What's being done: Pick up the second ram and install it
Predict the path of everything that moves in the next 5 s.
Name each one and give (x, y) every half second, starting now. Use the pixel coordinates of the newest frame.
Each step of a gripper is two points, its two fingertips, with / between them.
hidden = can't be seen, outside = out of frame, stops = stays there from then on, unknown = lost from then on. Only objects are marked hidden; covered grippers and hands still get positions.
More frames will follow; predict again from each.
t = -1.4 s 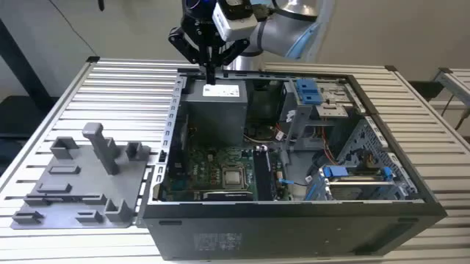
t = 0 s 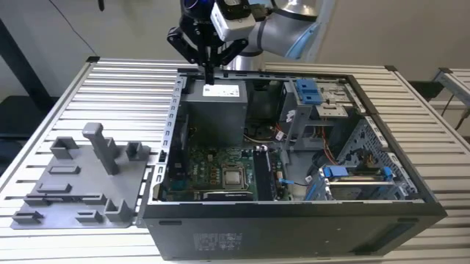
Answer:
gripper: (210, 82)/(210, 82) (206, 82)/(206, 82) (201, 82)/(201, 82) (196, 82)/(195, 82) (190, 82)/(190, 82) (186, 82)/(185, 82) (182, 82)/(181, 82) (177, 82)/(177, 82) (172, 82)/(172, 82) (167, 82)/(167, 82) (162, 82)/(161, 82)

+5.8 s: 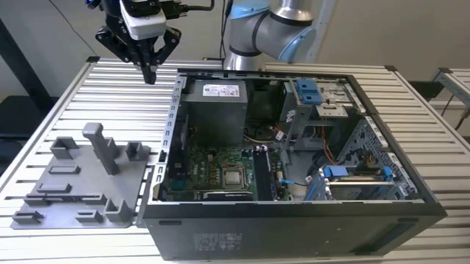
gripper: (152, 82)/(151, 82) (143, 82)/(142, 82) (134, 82)/(133, 82) (124, 82)/(124, 82) (115, 82)/(115, 82) (105, 82)/(105, 82) (97, 82)/(97, 82) (91, 83)/(90, 83) (83, 83)/(83, 83) (74, 83)/(73, 83) (64, 83)/(63, 83)

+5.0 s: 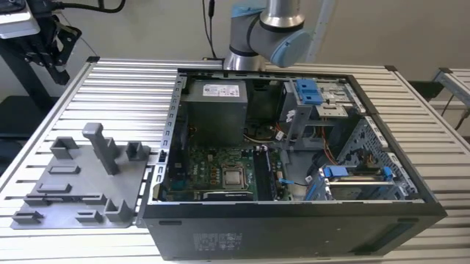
gripper: (64, 83)/(63, 83) (61, 83)/(61, 83) (60, 85)/(59, 85) (55, 90)/(55, 90) (49, 96)/(48, 96) (42, 103)/(41, 103) (33, 110)/(33, 110) (25, 116)/(25, 116) (23, 117)/(23, 117) (16, 118)/(16, 118) (14, 118)/(13, 118)

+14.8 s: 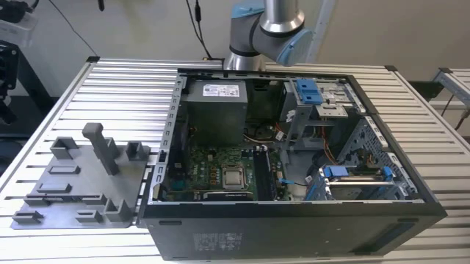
gripper: (10, 123)/(9, 123) (10, 124)/(10, 124) (11, 124)/(11, 124) (11, 124)/(11, 125) (11, 125)/(11, 126) (11, 126)/(11, 126) (13, 129)/(13, 129) (15, 130)/(15, 131) (16, 130)/(15, 131) (17, 129)/(14, 133) (20, 124)/(10, 137)

